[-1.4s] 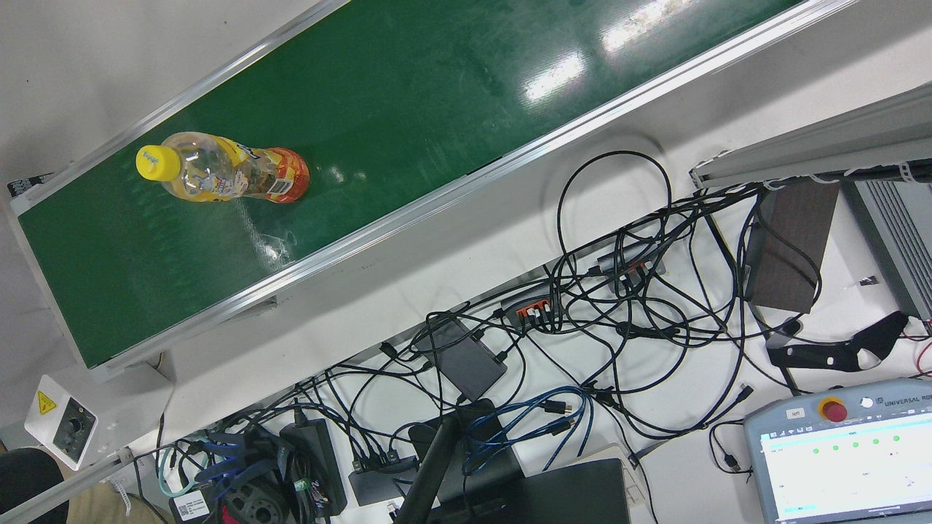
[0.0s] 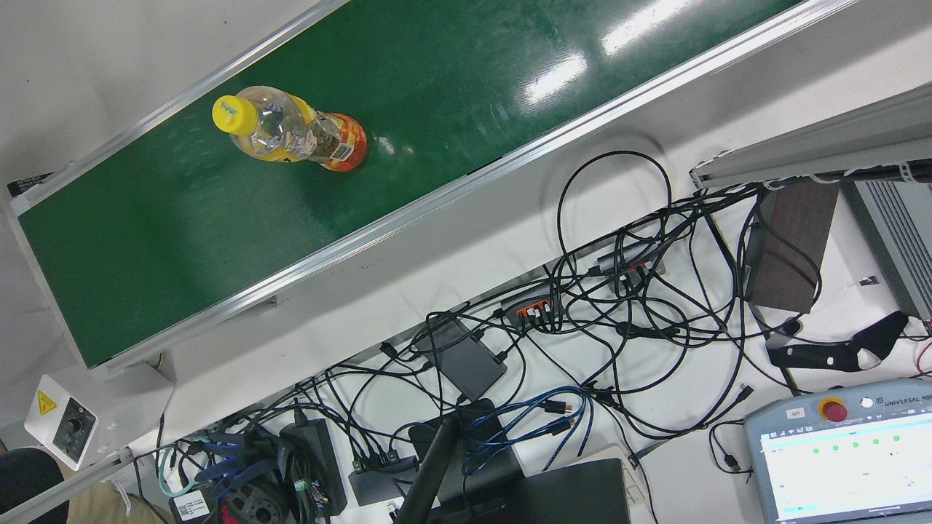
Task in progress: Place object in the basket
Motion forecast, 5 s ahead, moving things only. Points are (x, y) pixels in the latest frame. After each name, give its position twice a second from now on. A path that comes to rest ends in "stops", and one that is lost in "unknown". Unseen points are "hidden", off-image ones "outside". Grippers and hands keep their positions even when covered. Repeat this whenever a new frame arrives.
plastic bottle with yellow cap: (290, 128) (317, 113) (344, 98) (372, 83) (400, 67) (429, 51) (458, 35) (489, 20) (519, 5) (551, 2) (583, 0)

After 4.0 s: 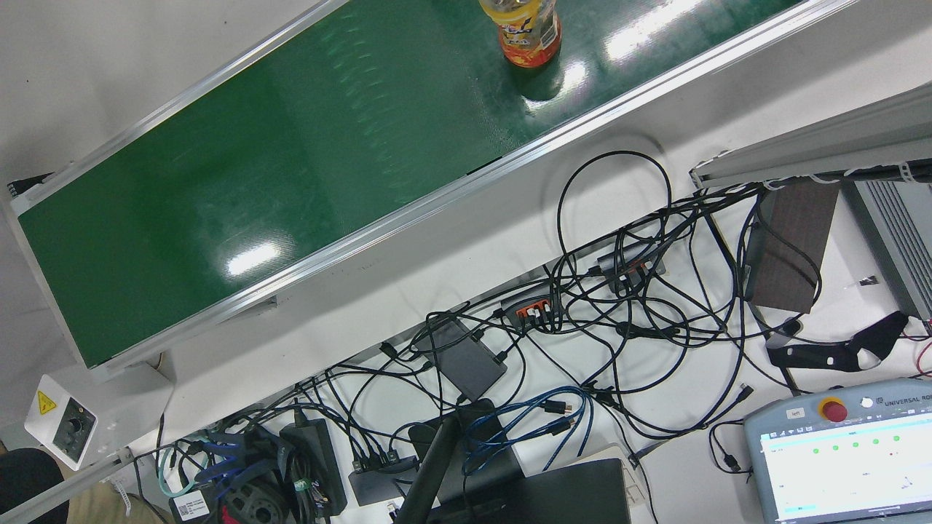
plastic bottle with yellow cap: (521, 4) (554, 2) (585, 0) (609, 0) hidden hidden hidden hidden hidden hidden hidden

